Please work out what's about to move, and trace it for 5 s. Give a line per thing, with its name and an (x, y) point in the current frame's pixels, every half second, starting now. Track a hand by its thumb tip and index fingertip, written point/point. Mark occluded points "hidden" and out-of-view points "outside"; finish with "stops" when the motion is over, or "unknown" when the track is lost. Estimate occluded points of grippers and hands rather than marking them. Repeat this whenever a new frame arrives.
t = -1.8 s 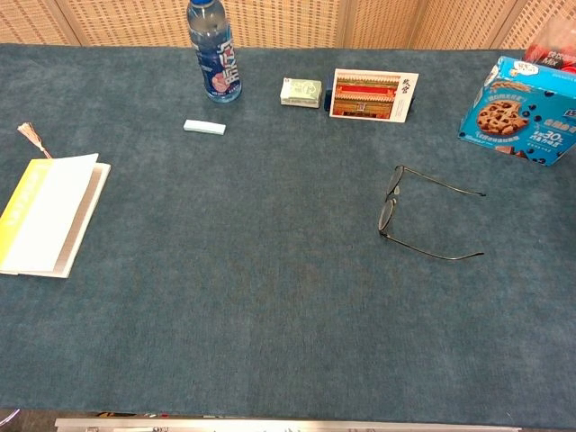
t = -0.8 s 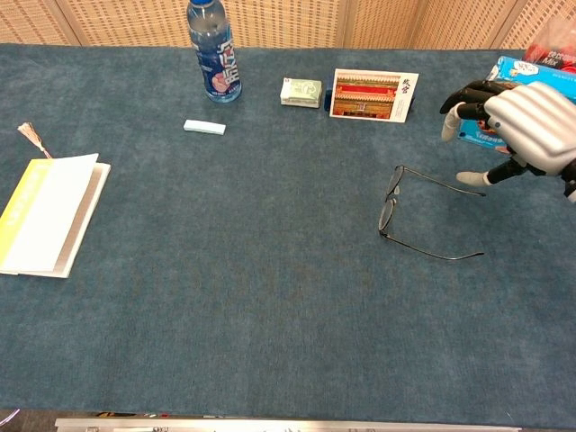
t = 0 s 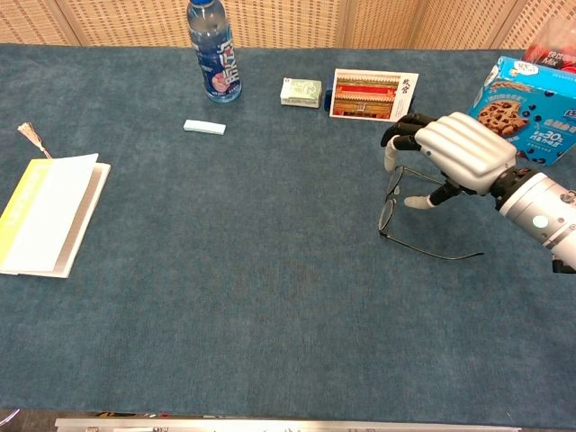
thin black-framed eyeglasses: (421, 210) (421, 210) (418, 204) (402, 192) (380, 185) (375, 183) stops
right robot hand: (406, 202)/(389, 169) (396, 203)/(381, 172) (387, 200)/(372, 167) (368, 194)/(353, 162) (353, 183)/(337, 150) (349, 167)/(334, 132) (365, 132)/(353, 95) (390, 88)/(383, 52) (411, 66)/(405, 38) (413, 82)/(410, 45) (401, 89)/(400, 47)

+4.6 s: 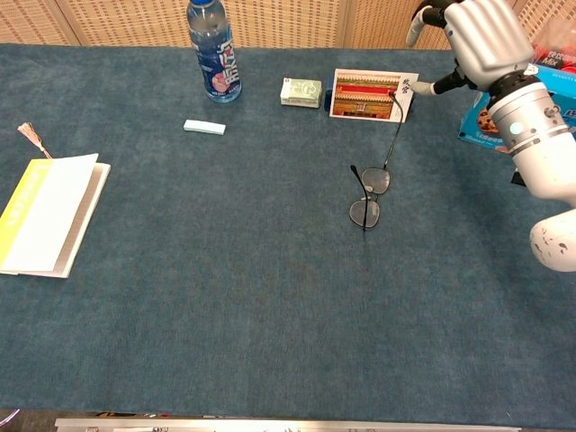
thin black-framed eyeglasses: (373, 182) (373, 182) (372, 183) (370, 184) (370, 190) (371, 195) stops
right robot hand: (410, 85)/(409, 45) (398, 90)/(398, 48) (386, 97)/(386, 57) (377, 108)/(375, 69) (370, 132)/(365, 93) (371, 157)/(363, 119) (374, 175)/(366, 138) (374, 166)/(365, 130) (373, 173)/(363, 134) (370, 188)/(360, 151) (370, 190)/(362, 154)

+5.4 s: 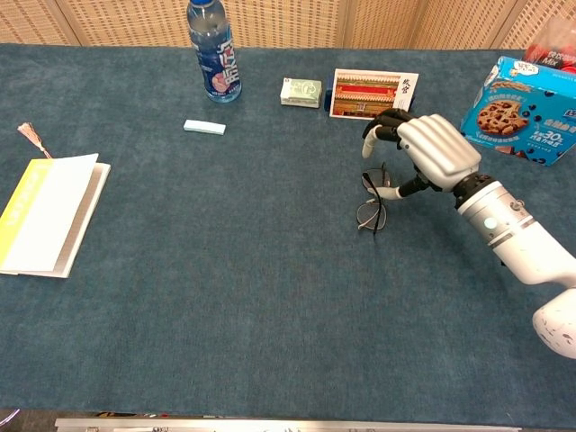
right robot hand: (370, 192)/(364, 157) (362, 145)/(355, 100) (345, 146)/(333, 97) (349, 173)/(329, 131) (352, 183)/(332, 152) (361, 182)/(341, 157) (374, 180)/(354, 157) (371, 177)/(352, 153) (371, 171)/(352, 149) (375, 167)/(356, 149) (381, 172)/(362, 155)

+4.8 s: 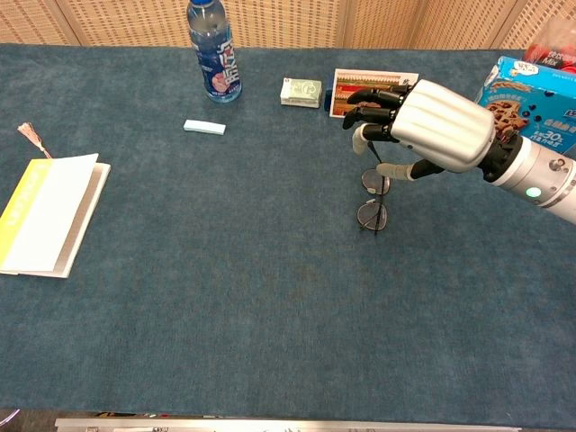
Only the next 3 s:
thin black-framed eyeglasses: (373, 195) (375, 195) (376, 196) (376, 201) (383, 203) stops
right robot hand: (378, 168)/(358, 152) (386, 176)/(367, 160) (388, 181)/(370, 166) (386, 186)/(367, 172) (391, 193)/(373, 177) (402, 179)/(384, 160) (417, 155)/(397, 131)

